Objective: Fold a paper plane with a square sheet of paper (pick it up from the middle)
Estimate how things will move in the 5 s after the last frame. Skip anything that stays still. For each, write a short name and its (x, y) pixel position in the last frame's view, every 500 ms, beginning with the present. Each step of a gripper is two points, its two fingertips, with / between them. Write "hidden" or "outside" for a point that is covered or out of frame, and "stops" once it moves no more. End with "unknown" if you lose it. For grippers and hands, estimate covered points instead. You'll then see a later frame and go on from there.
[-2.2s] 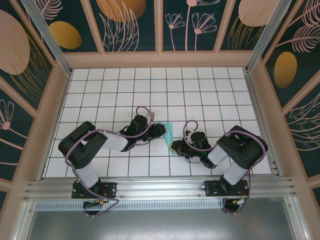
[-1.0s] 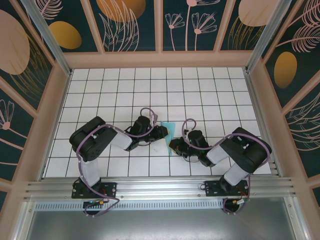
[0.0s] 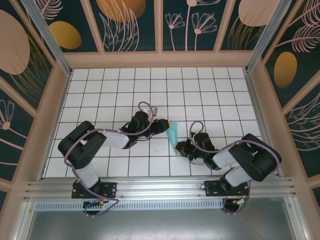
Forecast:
robot's left gripper: (167, 125)/(170, 124) (168, 130)/(171, 129) (172, 132)/(175, 131) (169, 132)/(172, 131) (172, 134)/(175, 133) (172, 135)/(175, 134) (174, 134)/(176, 133) stops
robot's right gripper: (175, 147)/(175, 147) (175, 147)/(175, 147) (174, 146)/(174, 147) (174, 147)/(175, 147) (174, 147)/(175, 147) (175, 147)/(175, 147) (175, 145)/(176, 147) (179, 142)/(183, 146) (177, 144)/(181, 147) (177, 146)/(180, 148) (178, 146)/(180, 148)

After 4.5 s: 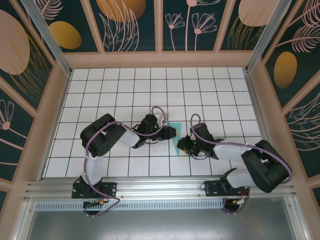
robot's right gripper: (177, 146)/(180, 148) (178, 146)/(180, 148) (177, 140)/(177, 140) (175, 145)/(176, 145) (178, 149)/(178, 149) (177, 148)/(177, 148) (173, 149)/(174, 149) (176, 151)/(177, 151) (179, 153)/(179, 153) (179, 140)/(181, 141) (179, 139)/(185, 142)

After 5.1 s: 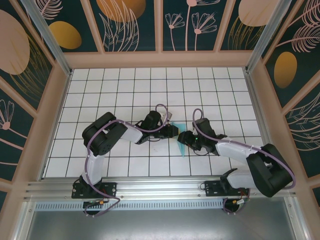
robot's left gripper: (178, 133)/(180, 133) (178, 133)/(180, 133) (178, 133)/(180, 132) (177, 133)/(180, 132) (177, 132)/(180, 132) (177, 132)/(180, 131) (178, 132)/(180, 131) (177, 127)/(179, 126) stops

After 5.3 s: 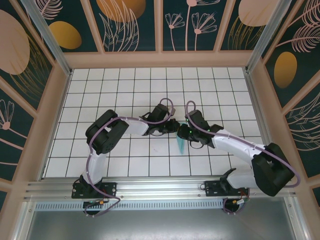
turquoise folded paper plane: (181, 134) (181, 135) (182, 135) (183, 138) (183, 139) (175, 136) (170, 133) stops
robot's left gripper: (178, 128)/(180, 128) (179, 128)/(180, 128) (179, 128)/(179, 128) (178, 128)/(179, 128) (176, 124)/(177, 124) (164, 115)/(166, 115) (165, 129)/(165, 128) (162, 126)/(163, 126) (152, 116)/(154, 115) (167, 126)/(168, 126) (168, 132)/(169, 131)
robot's right gripper: (180, 133)/(183, 133) (176, 140)/(177, 140) (178, 142)/(178, 142) (180, 147)/(180, 147) (179, 147)/(179, 147) (174, 146)/(174, 146) (169, 142)/(169, 142) stops

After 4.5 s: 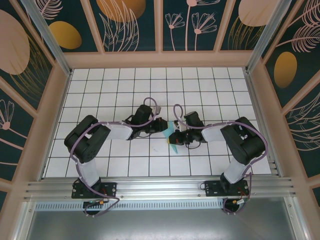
robot's left gripper: (167, 126)/(168, 125) (168, 132)/(169, 131) (169, 133)/(169, 133) (169, 134)/(169, 134) (169, 134)/(169, 134) (169, 133)/(169, 133) (169, 133)/(169, 133) (169, 133)/(169, 133) (159, 124)/(165, 122) (154, 127)/(161, 124) (153, 127)/(160, 124)
robot's right gripper: (168, 142)/(169, 142) (168, 142)/(169, 142) (168, 142)/(169, 142) (171, 145)/(172, 145) (174, 151)/(175, 151) (172, 147)/(172, 147) (172, 152)/(172, 152) (179, 150)/(180, 150) (180, 138)/(184, 139) (171, 132)/(175, 134) (163, 136)/(166, 137)

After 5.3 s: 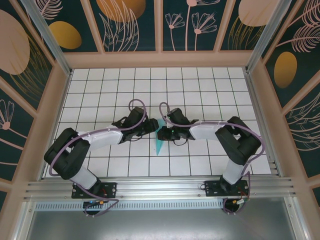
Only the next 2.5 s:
turquoise folded paper plane: (160, 133) (160, 127) (162, 122) stops
robot's left gripper: (149, 128)/(156, 125) (142, 128)/(150, 124) (133, 126)/(141, 122) (131, 127)/(140, 123) (121, 121)/(132, 116) (81, 120)/(98, 112)
robot's right gripper: (158, 137)/(161, 137) (159, 134)/(160, 134) (164, 125)/(166, 125) (162, 124)/(165, 124) (166, 103)/(177, 104) (223, 117)/(235, 121)

